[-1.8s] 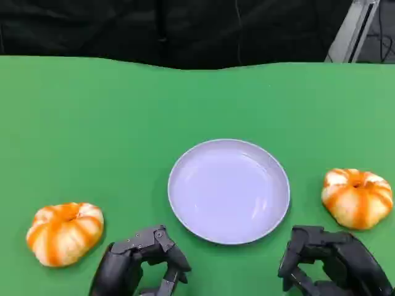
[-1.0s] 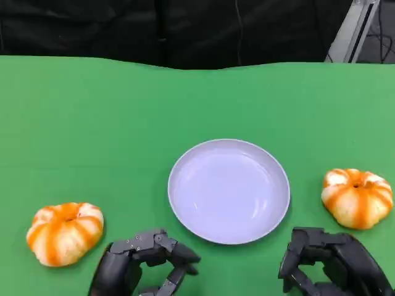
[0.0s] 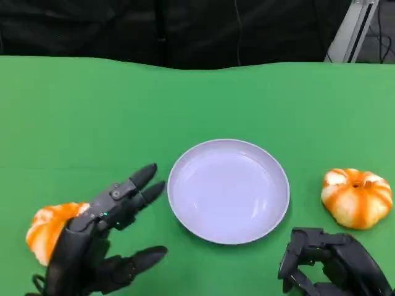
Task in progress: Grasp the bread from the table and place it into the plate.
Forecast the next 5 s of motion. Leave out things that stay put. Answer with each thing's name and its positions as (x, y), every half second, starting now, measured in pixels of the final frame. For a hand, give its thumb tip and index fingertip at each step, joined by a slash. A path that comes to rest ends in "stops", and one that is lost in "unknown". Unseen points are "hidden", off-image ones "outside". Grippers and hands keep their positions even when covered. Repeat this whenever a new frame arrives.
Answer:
left robot hand: (166, 249)/(155, 165) (130, 245)/(121, 165) (94, 241)/(88, 165) (78, 242)/(68, 170) (72, 252)/(62, 183) (74, 259)/(65, 192) (77, 264)/(70, 200) (74, 265)/(70, 205) (71, 264)/(69, 209) (70, 262)/(71, 212) (67, 261)/(74, 214)

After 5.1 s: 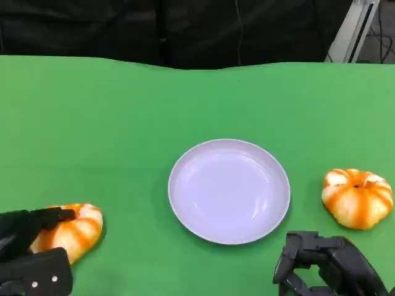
orange striped bread: (64, 234) (63, 234) (64, 234) (75, 225) (92, 209) (110, 193) (140, 185) (180, 179) (203, 178) (217, 172) (230, 172)
left robot hand: (67, 260)/(74, 214) (67, 259)/(75, 215) (68, 260)/(70, 221) (79, 253)/(78, 215) (97, 241)/(96, 200) (114, 229)/(114, 185) (143, 222)/(143, 178) (180, 218)/(184, 173) (202, 214)/(208, 172) (213, 205)/(221, 166) (223, 202)/(234, 166)

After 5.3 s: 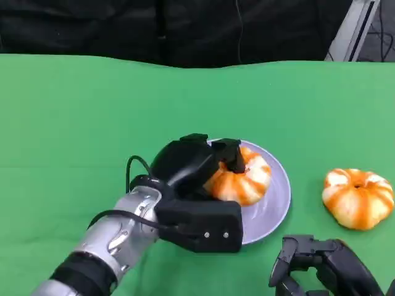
left robot hand: (228, 205)/(241, 171) (227, 208)/(241, 178) (231, 208)/(248, 173) (233, 201)/(245, 164) (234, 197)/(245, 164) (232, 187)/(242, 165) (229, 177)/(240, 165) (223, 172)/(234, 167) (201, 193)/(214, 172) (179, 214)/(195, 178) (161, 232)/(179, 186)

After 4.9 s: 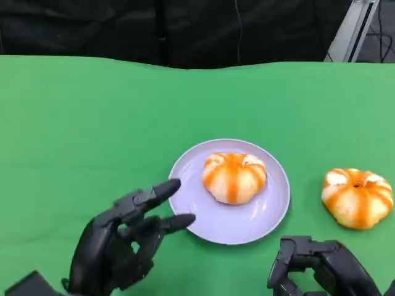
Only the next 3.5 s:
left robot hand: (162, 230)/(180, 182) (160, 240)/(177, 203) (159, 250)/(175, 224) (159, 259)/(175, 243) (166, 261)/(181, 254) (172, 263)/(188, 265) stops

